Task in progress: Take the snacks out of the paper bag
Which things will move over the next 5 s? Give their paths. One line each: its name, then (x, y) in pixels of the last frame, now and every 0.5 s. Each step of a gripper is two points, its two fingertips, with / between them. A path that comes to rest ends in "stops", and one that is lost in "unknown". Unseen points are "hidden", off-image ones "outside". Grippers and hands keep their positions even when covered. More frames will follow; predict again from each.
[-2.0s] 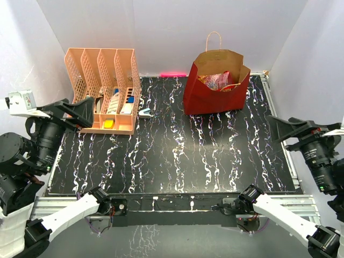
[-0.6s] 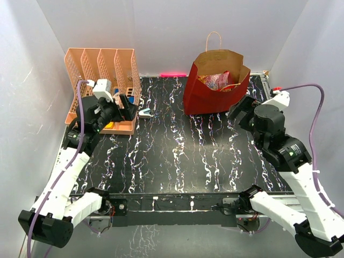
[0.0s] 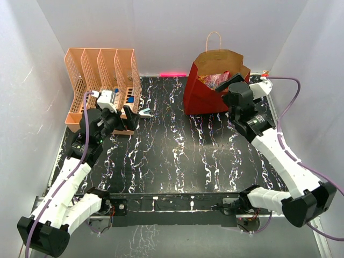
red paper bag: (216, 84) (216, 84) (216, 85) (216, 116) (216, 137) (216, 138) (215, 137) (207, 137) (181, 140) (154, 142) (149, 144)
large red snack pack: (216, 85) (216, 85) (216, 87) (215, 117) (216, 137) (216, 138) (216, 138) (207, 138) (178, 139) (149, 141) (143, 145)
robot's left gripper: (121, 112)/(139, 114) (118, 112)/(137, 114) (115, 112)/(135, 113) (138, 108)/(153, 111) (167, 106)/(177, 103) (192, 99)/(201, 96) (210, 92)/(210, 92) (182, 92)/(182, 92) (143, 98)/(143, 98) (129, 109)/(129, 109) (129, 116)/(133, 114)
robot's right gripper: (222, 83)/(235, 97) (228, 82)/(233, 90) (221, 84)/(222, 85) (222, 111)/(223, 111) (238, 133)/(239, 133) (238, 132)/(240, 132) (239, 132)/(240, 132) (231, 131)/(233, 131) (203, 126)/(203, 126) (172, 139)/(173, 138) (179, 133)/(180, 132)

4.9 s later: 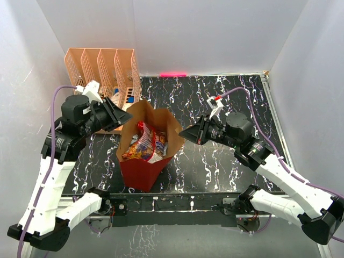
large red snack pack: (144, 145) (143, 145) (142, 145) (142, 145) (142, 145) (142, 139) (141, 137) (139, 139) (142, 140) stops
robot's left gripper: (130, 116)/(132, 115) (128, 116)/(135, 113) (128, 120)/(136, 116) (125, 117)/(134, 117) (129, 116)/(132, 116) (121, 103)/(121, 103) (130, 101)/(130, 101) (150, 115)/(150, 115) (152, 115)/(152, 115) stops
robot's right gripper: (179, 133)/(180, 132) (180, 132)/(180, 132) (180, 133)/(181, 133) (181, 133)/(182, 133) (181, 133)/(182, 133) (176, 137)/(177, 137) (174, 143)/(175, 142) (195, 155)/(202, 154) (201, 140)/(216, 135) (164, 131)/(176, 129) (155, 134)/(168, 138)

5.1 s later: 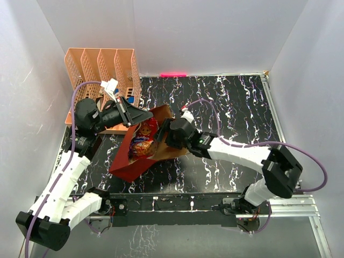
red paper bag: (150, 144) (150, 143) (152, 145) (152, 146) (153, 143) (163, 144) (162, 145) (160, 146) (161, 146) (161, 145) (160, 140)
large red snack pack: (143, 140) (145, 139) (147, 140) (148, 142) (151, 145) (167, 141) (173, 116) (178, 92) (190, 81) (203, 105) (203, 105)
yellow snack packet: hidden hidden hidden hidden hidden hidden hidden hidden (162, 160) (163, 158) (155, 150)
robot's left gripper: (152, 114)/(153, 114) (152, 112)/(152, 112) (151, 113)/(151, 113) (150, 115)/(151, 115) (149, 116)/(149, 116) (149, 117)/(149, 117) (148, 116)/(148, 116) (147, 117)/(148, 117) (147, 120)/(147, 120) (144, 119)/(145, 119) (146, 100)/(147, 100)
robot's right gripper: (153, 137)/(166, 141) (148, 135)/(161, 140) (150, 132)/(162, 136) (159, 137)/(160, 137) (155, 137)/(157, 137) (176, 128)/(177, 128) (187, 115)/(188, 115) (177, 69)/(179, 69) (209, 35)/(211, 36) (227, 68)/(229, 69) (200, 113)/(204, 114)

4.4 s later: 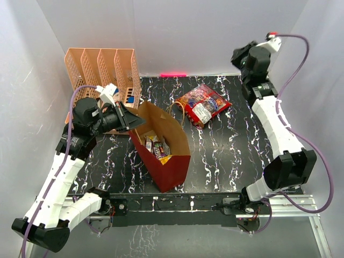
red paper bag: (162, 146) (160, 141) (159, 137) (157, 134) (157, 143) (158, 152) (158, 155) stops
small silver snack packet: (166, 147) (164, 143) (162, 138) (160, 136) (160, 143) (160, 150) (161, 153) (161, 154) (161, 153) hidden hidden
yellow snack packet: (165, 160) (156, 152) (148, 144) (140, 141) (141, 145) (142, 149) (142, 152) stops
robot's left gripper: (145, 120)/(145, 120) (144, 107)/(144, 107) (158, 92)/(158, 92) (157, 120)/(157, 120) (157, 127)/(157, 127) (161, 136)/(161, 136) stops
robot's right gripper: (234, 51)/(236, 52) (208, 103)/(211, 105) (171, 158)/(174, 158) (178, 166)/(182, 166) (201, 147)/(212, 149) (174, 162)/(181, 147) (168, 193)/(165, 172) (166, 176)/(164, 164) (164, 167)/(162, 156) (162, 160)/(160, 150) (160, 155)/(160, 154)

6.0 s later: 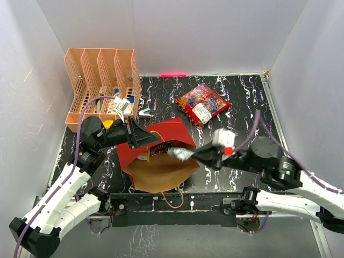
small silver snack packet: (181, 154) (234, 112) hidden hidden hidden (239, 119) stops
robot's left gripper: (160, 137)/(160, 138) (160, 137)/(160, 137) (160, 136)/(160, 136) (160, 136)/(160, 136) (159, 137)/(160, 137) (159, 137)/(160, 137) (157, 133)/(157, 133) stops
robot's right gripper: (185, 154)/(186, 152) (233, 116)/(235, 115) (239, 116)/(241, 116) (225, 116)/(235, 115) (205, 132)/(218, 132) (202, 140)/(211, 127) (194, 152)/(195, 134) (160, 188)/(157, 169) (151, 176)/(150, 161) (143, 165)/(143, 152) (140, 164)/(141, 148)

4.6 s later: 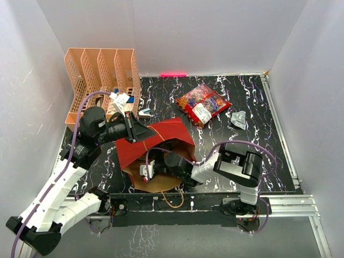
yellow snack packet: (143, 155) hidden hidden hidden hidden (153, 162) (171, 151) (197, 112) (227, 112) (235, 120) (233, 130)
robot's right gripper: (143, 163)/(143, 149) (140, 163)/(140, 147) (140, 156)/(142, 146) (142, 152)/(142, 149) (148, 159)/(148, 157) (162, 166)/(163, 163) (179, 158)/(180, 155) (201, 116)/(203, 114) (228, 111)/(230, 111) (235, 132)/(236, 133) (231, 130)/(243, 138)

